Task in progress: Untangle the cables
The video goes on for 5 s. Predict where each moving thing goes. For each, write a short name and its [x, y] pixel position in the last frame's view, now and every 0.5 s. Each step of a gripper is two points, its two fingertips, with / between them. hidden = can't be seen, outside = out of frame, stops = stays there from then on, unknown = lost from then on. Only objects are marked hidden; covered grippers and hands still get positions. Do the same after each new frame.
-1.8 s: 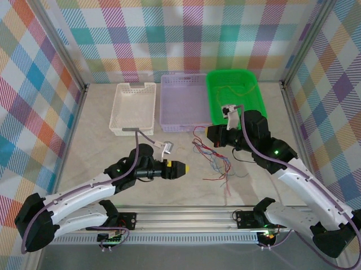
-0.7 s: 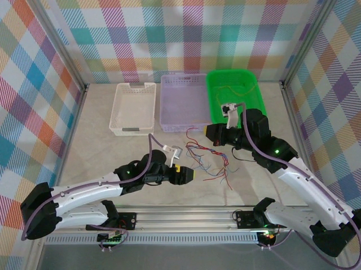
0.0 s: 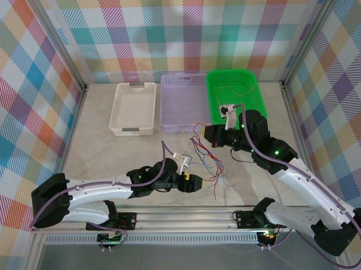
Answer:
yellow cable: [203, 147] [201, 149] [199, 150] [199, 150] [197, 149] [193, 147] [195, 146] [218, 144] [240, 139] [250, 142] [246, 120]
red cable: [206, 152] [205, 153] [204, 154] [203, 154] [201, 153] [199, 152] [193, 151] [179, 149] [165, 150] [159, 162] [167, 166]
red cable: [211, 162] [210, 162] [211, 161] [210, 162] [208, 161] [206, 160] [202, 159] [189, 159] [171, 162] [161, 170] [169, 173]
blue cable: [207, 161] [205, 162] [204, 162] [204, 161] [201, 160] [199, 159] [194, 159] [183, 160] [173, 160] [175, 161] [184, 161]
blue cable: [212, 164] [211, 164] [211, 163] [210, 163] [207, 162] [204, 160] [200, 158] [189, 157] [176, 157] [173, 160] [181, 161]
robot's left gripper: [192, 178]/[203, 182] [195, 174]/[205, 174] [198, 178]/[208, 178] [203, 182]/[212, 182] [204, 180]/[210, 180] [206, 178]/[208, 178] [193, 174]/[193, 174] [146, 171]/[146, 171] [121, 165]/[121, 165] [114, 163]/[114, 163] [138, 159]/[138, 159]
robot's right gripper: [202, 130]/[203, 130] [201, 131]/[201, 131] [200, 131]/[201, 131] [199, 131]/[200, 131] [199, 131]/[199, 131] [198, 131]/[198, 131] [206, 129]/[206, 129] [234, 126]/[235, 126] [260, 138]/[261, 138] [276, 136]/[276, 136] [277, 92]/[278, 93]

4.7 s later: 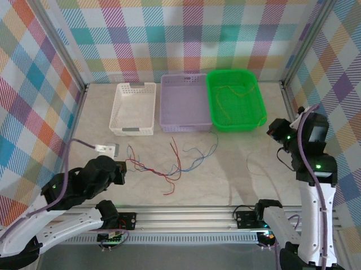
yellow cable: [254, 145] [241, 104] [244, 80] [234, 93] [230, 103] stops
red cable: [158, 167] [174, 165] [180, 168] [183, 169] [184, 169] [187, 170] [188, 169] [188, 168] [188, 165] [191, 154] [189, 159]
red cable: [159, 173] [176, 172] [183, 174] [185, 175] [186, 175] [188, 176] [189, 176] [189, 174] [187, 171] [187, 161] [188, 168]
blue cable: [177, 161] [188, 161] [191, 163] [193, 164] [193, 164] [194, 165] [195, 165] [194, 165] [193, 163] [190, 160] [188, 166]
blue cable: [174, 160] [185, 161] [189, 161] [191, 162] [192, 163] [193, 163] [194, 162] [194, 162] [194, 160] [198, 153] [200, 157]
robot's left gripper: [124, 163]/[124, 163] [142, 158]/[142, 158] [149, 160]/[149, 160] [151, 161]/[151, 161] [152, 163]/[152, 163] [154, 164]/[154, 164] [157, 160]/[157, 160] [157, 159]/[157, 159] [149, 158]/[150, 158] [137, 156]/[137, 156] [137, 152]/[137, 152]
robot's right gripper: [274, 122]/[275, 123] [272, 77]/[272, 77] [259, 51]/[259, 51] [244, 71]/[245, 71] [238, 92]/[240, 92] [237, 87]/[252, 93] [209, 146]/[222, 148] [198, 158]/[208, 158] [213, 155]/[214, 155] [239, 145]/[240, 145] [244, 146]/[245, 147]

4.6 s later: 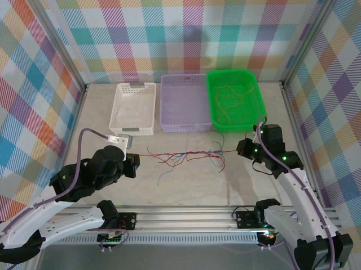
red cable: [192, 152] [188, 161] [185, 168] [189, 168] [194, 168] [195, 169] [193, 169] [190, 163] [188, 163] [186, 163] [185, 164]
red cable: [187, 159] [189, 171] [190, 180] [195, 178] [200, 177] [201, 176] [200, 173] [200, 165] [198, 164] stops
blue cable: [190, 160] [188, 168] [187, 174] [189, 173] [192, 172] [193, 172] [194, 171] [196, 165] [192, 165] [190, 167] [189, 168]
blue cable: [199, 152] [200, 159] [202, 164] [204, 163] [206, 163] [207, 164] [206, 167] [204, 168] [201, 168] [199, 170] [198, 171]
robot's left gripper: [136, 155]/[137, 155] [138, 153]/[138, 153] [154, 157]/[154, 157] [165, 151]/[165, 151] [165, 151]/[165, 151] [164, 148]/[164, 148] [158, 152]/[169, 151] [161, 165]/[173, 163] [152, 161]/[163, 158] [146, 164]/[155, 156] [150, 159]/[155, 150]
robot's right gripper: [240, 146]/[240, 146] [244, 146]/[244, 147] [234, 141]/[243, 146] [204, 165]/[211, 164] [195, 170]/[200, 168] [192, 172]/[196, 170] [193, 168]/[194, 168] [192, 159]/[193, 159] [191, 162]/[191, 161] stops

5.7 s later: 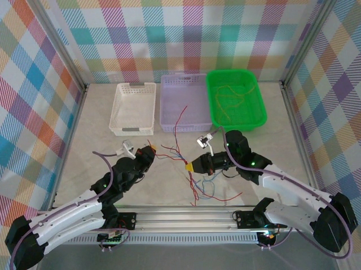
red cable: [182, 167] [190, 165] [192, 163] [189, 163] [188, 163] [190, 163] [202, 163] [219, 159] [220, 157] [221, 156] [219, 155]
red cable: [193, 168] [200, 168] [196, 171] [189, 176] [189, 176] [191, 175] [198, 170] [210, 161] [213, 163] stops
blue cable: [188, 172] [193, 172] [197, 170] [198, 171] [198, 171] [195, 169] [189, 165] [162, 147] [117, 137] [76, 127] [93, 102]
blue cable: [196, 173] [201, 174] [201, 171] [197, 169] [196, 172] [198, 175] [204, 174] [217, 165] stops
robot's left gripper: [155, 147]/[155, 147] [157, 147]/[157, 147] [165, 136]/[165, 136] [169, 138]/[169, 138] [168, 135]/[168, 135] [168, 136]/[168, 136] [151, 134]/[151, 134] [116, 121]/[116, 121] [79, 100]/[79, 100] [48, 92]/[48, 92] [72, 61]/[72, 61]
robot's right gripper: [187, 167]/[187, 167] [193, 166]/[193, 166] [204, 159]/[215, 159] [217, 164]/[231, 165] [217, 160]/[226, 161] [215, 155]/[220, 156] [238, 152]/[239, 152] [261, 154]/[262, 154] [263, 156]/[264, 157] [263, 158]/[264, 158] [257, 155]/[257, 156]

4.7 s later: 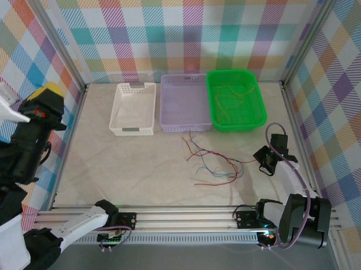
red cable: [220, 156] [218, 154] [217, 154] [214, 154] [213, 154] stops
red cable: [214, 164] [212, 164] [212, 164] [209, 165] [207, 166] stops
blue cable: [62, 123] [114, 88] [120, 72] [120, 63] [139, 66] [118, 79] [138, 96] [141, 109] stops
blue cable: [215, 164] [213, 164] [213, 164] [210, 165] [208, 165] stops
robot's left gripper: [58, 82]/[58, 82] [69, 46]/[69, 46] [92, 5]/[92, 5] outside outside [87, 0]/[87, 0] [117, 56]/[117, 56] [128, 92]/[128, 92] [133, 108]/[135, 107] [127, 103]/[137, 97] [122, 106]/[140, 100]
robot's right gripper: [261, 157]/[261, 158] [255, 155]/[256, 155] [254, 155]/[255, 156] [249, 155]/[250, 155] [248, 156]/[248, 156] [246, 155]/[246, 155] stops

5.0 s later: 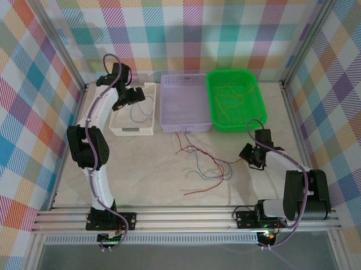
red cable: [211, 154] [210, 154] [208, 152] [205, 150] [203, 148] [202, 150] [203, 151] [202, 150] [203, 153] stops
red cable: [205, 166] [204, 167] [200, 168] [198, 168] [196, 168] [196, 170] [200, 170] [199, 169] [200, 173] stops
blue cable: [206, 166] [205, 166] [201, 166] [199, 165] [197, 164] [198, 165] stops
robot's left gripper: [122, 106]/[140, 100] [125, 120]/[143, 112] [134, 122]/[151, 112] [166, 153]/[182, 148] [166, 162]/[176, 160] [174, 162]/[182, 162] [181, 165]/[182, 166] [176, 163]/[184, 166] [181, 157]/[190, 162] [189, 171]/[195, 177] [191, 174]/[196, 179]
robot's right gripper: [244, 156]/[244, 156] [242, 155]/[242, 155] [238, 150]/[238, 151] [231, 142]/[231, 142] [226, 139]/[226, 139] [222, 136]/[222, 136] [221, 135]/[222, 136] [221, 131]/[221, 132] [215, 135]/[215, 135] stops

